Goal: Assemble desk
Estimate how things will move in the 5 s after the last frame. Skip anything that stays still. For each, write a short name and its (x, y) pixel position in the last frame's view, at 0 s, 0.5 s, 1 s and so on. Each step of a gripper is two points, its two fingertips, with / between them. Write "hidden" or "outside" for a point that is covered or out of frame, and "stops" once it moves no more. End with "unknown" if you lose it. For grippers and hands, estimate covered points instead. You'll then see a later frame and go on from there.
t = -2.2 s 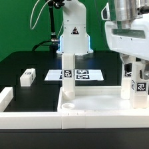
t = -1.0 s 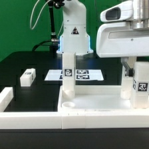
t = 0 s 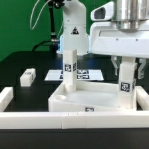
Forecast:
gripper: (123, 76)/(136, 77) (105, 52)/(132, 51) (103, 53)/(131, 52) (48, 43)/(76, 41) (42, 40)/(71, 38) (10, 60)/(34, 59) (10, 70)/(32, 68) (13, 70)/(34, 68) (17, 78)/(36, 77) (21, 79)/(33, 78) (23, 79)/(31, 78)

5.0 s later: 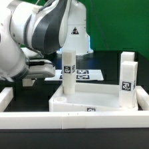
white table leg: (30, 78) (29, 72) (28, 66) (32, 51) (36, 49) (49, 51) (52, 54) (53, 61) (54, 67) (57, 71) (60, 75)
gripper: (23, 79)/(31, 78) (23, 71)/(31, 71) (21, 63)/(30, 63) (29, 36)/(40, 36) (27, 39)/(39, 38) (52, 31)/(65, 30) (47, 34)/(60, 34) (53, 44)/(66, 45) (51, 49)/(64, 50) (53, 51)/(65, 52) (57, 58)/(68, 59)

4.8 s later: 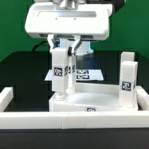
white square tabletop: (95, 98) (94, 98) (94, 98) (94, 98) (94, 98) (94, 98) (94, 98) (94, 98) (98, 98) (101, 98) (101, 98)
white table leg: (60, 73) (61, 79) (59, 79) (59, 79) (59, 79) (59, 79) (58, 79) (59, 79) (62, 80) (65, 81) (65, 81)
white table leg: (127, 73) (127, 74) (127, 74) (127, 74) (127, 74) (127, 74) (127, 74) (126, 73) (125, 72) stops
white table leg: (128, 85) (127, 85) (127, 85) (127, 85) (127, 85) (127, 85) (127, 85) (128, 84) (132, 83) (137, 82) (137, 82)
gripper: (56, 55)/(68, 56) (56, 61)/(68, 62) (54, 61)/(71, 62) (50, 60)/(76, 63) (47, 60)/(73, 62) (46, 63)/(71, 63) (48, 66)/(66, 68) (52, 67)/(61, 68) (62, 67)/(62, 70) (63, 67)/(63, 71) (63, 67)/(80, 71)

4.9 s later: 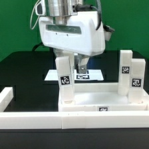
white table leg: (65, 81) (65, 81) (69, 82) (68, 82) (67, 82) (67, 83) (67, 83) (67, 83) (68, 84) stops
gripper: (65, 66)/(80, 72) (58, 68)/(83, 70) (63, 70)/(86, 70) (68, 70)/(78, 71) (72, 70)/(75, 73) (71, 70)/(74, 74) (63, 72)/(81, 73) (57, 74)/(85, 73) (63, 74)/(75, 74) (67, 73)/(73, 76) (72, 74)/(72, 77)

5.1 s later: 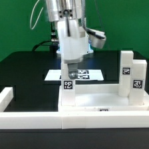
gripper: (72, 74)/(73, 77) (62, 74)/(80, 77) (56, 74)/(83, 74) (63, 74)/(74, 75) (69, 73)/(72, 76) (72, 74)/(71, 77) (64, 73)/(80, 77) (58, 73)/(83, 75) (59, 75)/(84, 75) (64, 74)/(75, 76) (70, 73)/(72, 76)

